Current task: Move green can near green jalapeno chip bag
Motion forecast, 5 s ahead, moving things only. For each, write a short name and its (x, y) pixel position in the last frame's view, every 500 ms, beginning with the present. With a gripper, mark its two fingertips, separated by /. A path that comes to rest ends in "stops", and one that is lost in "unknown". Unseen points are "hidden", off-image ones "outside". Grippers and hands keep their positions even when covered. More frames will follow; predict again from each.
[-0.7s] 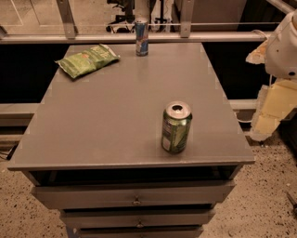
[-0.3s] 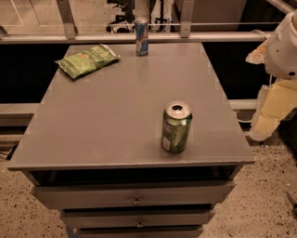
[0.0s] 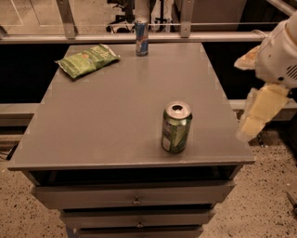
green soda can: (176, 128) (176, 128) (176, 128) (176, 128) (173, 129) (180, 106) (182, 99) (161, 87) (133, 73) (109, 61) (99, 57)
robot gripper: (235, 65)/(241, 138) (204, 77)/(205, 142) (185, 87)/(184, 146) (173, 96)/(171, 146) (166, 105)/(162, 135) (172, 84)/(168, 112) (174, 77)/(170, 105) (154, 66)/(150, 94) (125, 52)/(121, 79) (101, 42)/(97, 66) (91, 40)/(87, 60)

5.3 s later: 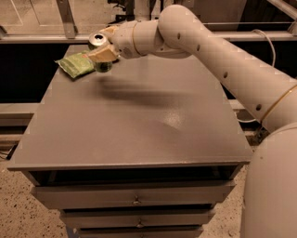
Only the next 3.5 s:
green soda can: (100, 53) (104, 53) (106, 55) (106, 57) stops
robot gripper: (93, 36)/(88, 55) (97, 36)/(92, 55) (99, 38)/(94, 56) (100, 39)/(94, 58) (102, 39)/(95, 61) (116, 32)/(106, 66) (130, 26)/(117, 71) (139, 21)/(125, 75)

